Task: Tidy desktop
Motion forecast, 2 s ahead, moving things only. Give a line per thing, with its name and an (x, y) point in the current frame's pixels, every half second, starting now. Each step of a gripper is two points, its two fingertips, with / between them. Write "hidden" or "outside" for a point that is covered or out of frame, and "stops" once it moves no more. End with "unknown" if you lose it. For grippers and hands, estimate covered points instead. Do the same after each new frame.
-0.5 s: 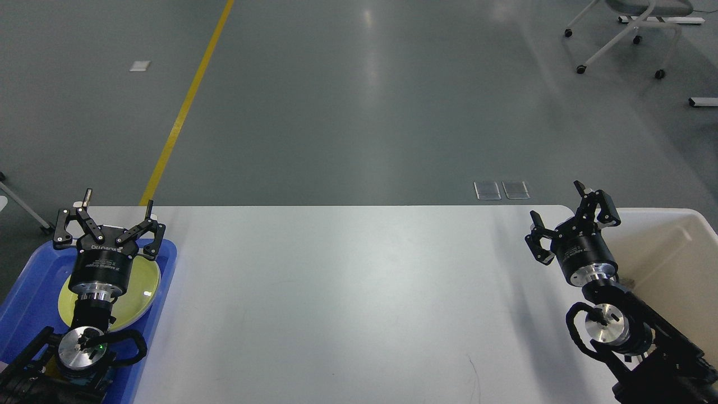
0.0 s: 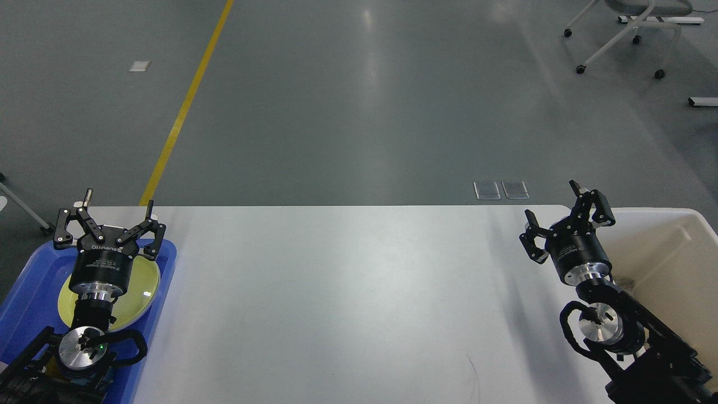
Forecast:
robot's right gripper: (569, 181)/(529, 207) (558, 172)/(516, 197) (523, 188)/(483, 211) (513, 197)/(472, 218) (517, 196)/(475, 217)

